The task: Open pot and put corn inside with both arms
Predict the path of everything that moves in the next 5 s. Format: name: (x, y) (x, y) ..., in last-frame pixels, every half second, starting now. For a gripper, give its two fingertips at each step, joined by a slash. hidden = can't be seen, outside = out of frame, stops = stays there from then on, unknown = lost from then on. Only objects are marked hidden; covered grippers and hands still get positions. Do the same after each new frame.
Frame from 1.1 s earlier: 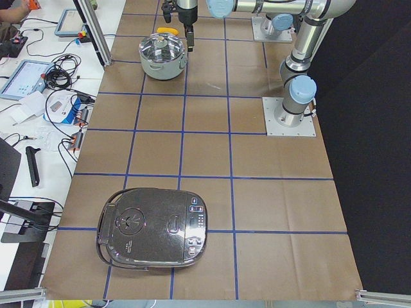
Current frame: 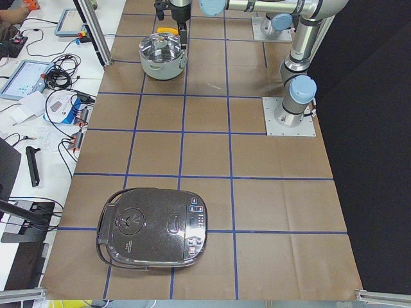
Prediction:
glass pot lid: (161, 47) (161, 47) (161, 47) (161, 47) (161, 44) (161, 41) (159, 65) (158, 89) (158, 106) (159, 109) (159, 111)
yellow corn cob: (168, 31) (168, 31) (168, 31) (168, 31) (168, 23) (168, 14) (165, 30) (162, 46) hidden hidden hidden
left gripper: (184, 49)/(184, 42) (169, 45)/(169, 38) (159, 43)/(159, 37) (159, 47)/(159, 41) (159, 43)/(159, 38) (159, 39)/(159, 35) (156, 62)/(157, 58) (154, 87)/(155, 83) (154, 104)/(155, 99) (160, 95)/(161, 89) (167, 82)/(167, 74)
right gripper: outside outside (167, 33)/(167, 27) (166, 34)/(167, 29) (167, 26)/(167, 21) (167, 17)/(167, 13) (164, 32)/(164, 28) (162, 49)/(162, 44) (162, 57)/(162, 52) outside outside

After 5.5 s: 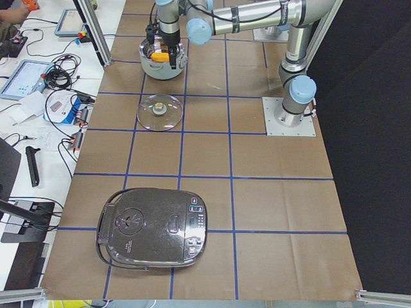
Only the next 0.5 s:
left gripper: (173, 69)/(173, 61) (187, 56)/(187, 48)

